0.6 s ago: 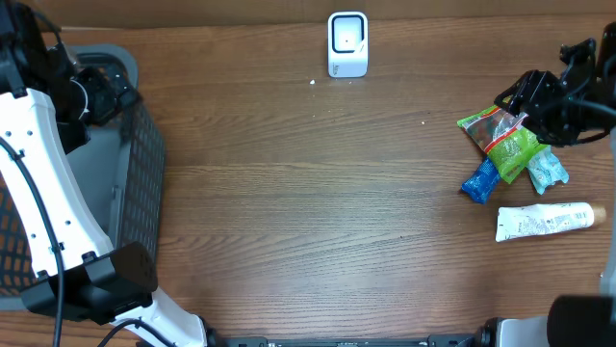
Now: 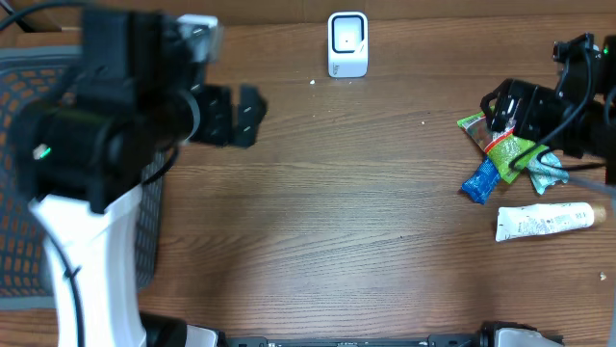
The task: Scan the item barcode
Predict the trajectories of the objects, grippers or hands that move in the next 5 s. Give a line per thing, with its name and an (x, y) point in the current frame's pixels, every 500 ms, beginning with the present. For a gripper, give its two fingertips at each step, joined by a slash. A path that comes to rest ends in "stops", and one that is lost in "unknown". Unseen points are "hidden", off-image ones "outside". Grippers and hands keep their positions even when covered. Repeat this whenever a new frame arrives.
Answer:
robot's left gripper: (196, 96)/(260, 105) (229, 83)/(286, 91) (240, 88)/(292, 95) (240, 89)/(292, 95) (240, 89)/(292, 95) (240, 89)/(292, 95) (240, 89)/(292, 95) (236, 82)/(287, 91) (185, 167)/(238, 172) (184, 193)/(237, 201) (186, 198)/(238, 207)
robot's right gripper: (481, 104)/(534, 118) (461, 111)/(511, 127) (470, 91)/(523, 97) (450, 181)/(498, 172) (450, 192)/(496, 188) (452, 196)/(498, 193) stops

